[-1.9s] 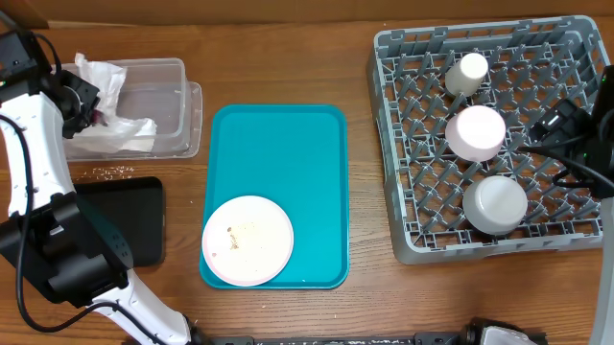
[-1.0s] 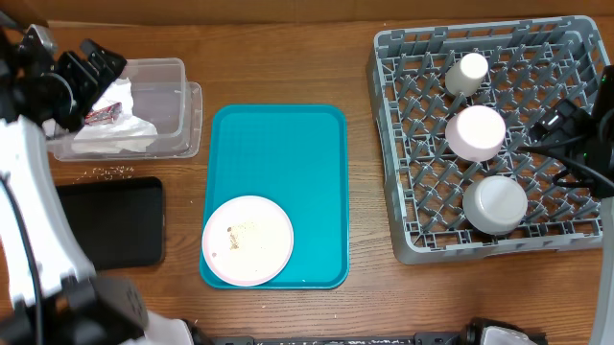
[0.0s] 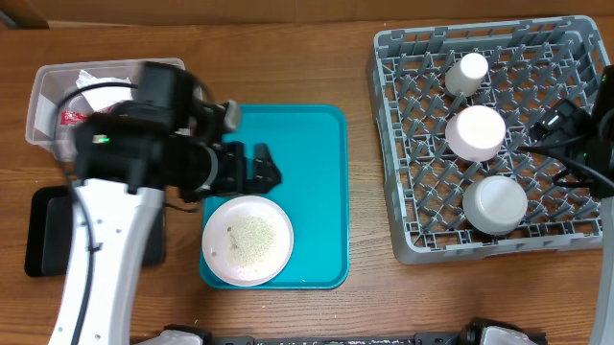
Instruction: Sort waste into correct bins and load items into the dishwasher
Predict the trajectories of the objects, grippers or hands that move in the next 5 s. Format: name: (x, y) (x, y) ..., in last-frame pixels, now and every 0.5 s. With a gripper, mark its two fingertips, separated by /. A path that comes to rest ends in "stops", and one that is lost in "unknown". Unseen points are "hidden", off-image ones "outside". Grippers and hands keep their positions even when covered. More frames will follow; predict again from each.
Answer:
pale pink plate: (248, 241) (248, 241) (248, 241) (248, 241) (243, 238) (239, 228) (219, 199) (161, 198) (149, 198) (140, 198) (114, 199)
white rice: (249, 240) (249, 240) (249, 240) (249, 240) (246, 238) (242, 228) (221, 199) (165, 199) (147, 208) (136, 215) (122, 222)
robot's left gripper: (234, 186)/(283, 179) (290, 220)/(340, 217) (280, 235)/(312, 232) (281, 231)/(300, 230) (286, 235)/(286, 235) (284, 230)/(284, 230) (266, 197)/(267, 197) (198, 180)/(198, 180) (179, 167)/(179, 167) (152, 165)/(153, 165) (110, 163)/(111, 163)

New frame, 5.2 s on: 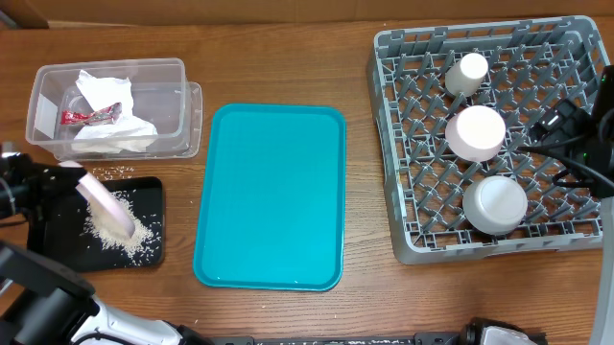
pale pink plate: (100, 199) (87, 203) (92, 205) (112, 201) (142, 197) (179, 205) (248, 207) (267, 206) (275, 210) (270, 217) (270, 217)
robot's left gripper: (86, 171)/(86, 171) (56, 181)/(56, 181) (72, 193)/(72, 193) (73, 190)/(73, 189) (156, 197)/(156, 197) (201, 192)/(201, 192) (290, 195)/(290, 195) (312, 195)/(315, 195) (299, 196)/(307, 195) (201, 161)/(209, 157) (62, 239)/(99, 185)
robot's right gripper: (548, 127)/(598, 169) (548, 127)/(597, 169) (548, 127)/(598, 169) (548, 127)/(597, 169) (548, 127)/(598, 169) (548, 127)/(598, 169) (548, 127)/(598, 169) (548, 127)/(598, 169) (548, 127)/(597, 169) (548, 127)/(597, 169) (512, 127)/(555, 167)

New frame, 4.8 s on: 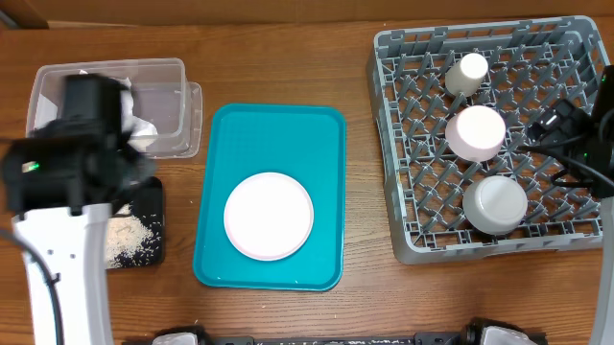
pale pink plate: (270, 217) (270, 217) (270, 217) (270, 217) (270, 217) (270, 217) (279, 200) (290, 182) (324, 152) (392, 104) (460, 57)
robot's left gripper: (113, 193)/(124, 181) (55, 249)/(92, 193) (44, 260)/(74, 200) stops
robot's right gripper: (542, 127)/(591, 168) (450, 113)/(487, 144) (334, 178)/(379, 178) (303, 191)/(337, 187) (306, 196)/(330, 195) (307, 202)/(329, 201) (297, 219)/(316, 217) (321, 213)/(321, 213) (376, 117)/(377, 117) (513, 64)/(514, 64) (508, 76)/(508, 76)

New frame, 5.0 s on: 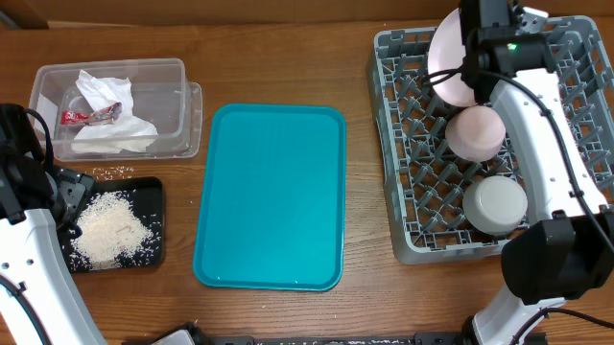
pale pink plate: (460, 57) (445, 72) (437, 84) stops
robot's right gripper: (508, 76)/(508, 76) (493, 88)/(493, 88) (420, 81)/(474, 87) (436, 92)/(499, 112) (474, 189)/(539, 212) (466, 214)/(527, 234) (468, 214)/(529, 234) (463, 194)/(510, 214) (434, 194)/(472, 194) (439, 192)/(476, 190) (441, 195)/(489, 193)

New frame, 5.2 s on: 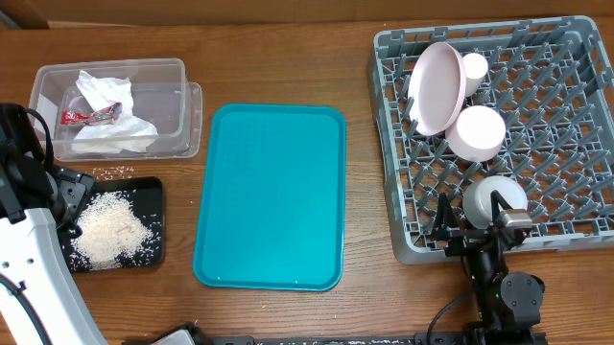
robot's left gripper: (44, 260)/(74, 200) (44, 260)/(74, 200) (44, 260)/(74, 199) (48, 256)/(80, 196) (127, 246)/(163, 202) (157, 233)/(197, 207) (182, 215)/(226, 207) (179, 204)/(226, 203) (160, 195)/(211, 193) (169, 205)/(218, 201) (169, 205)/(218, 201)

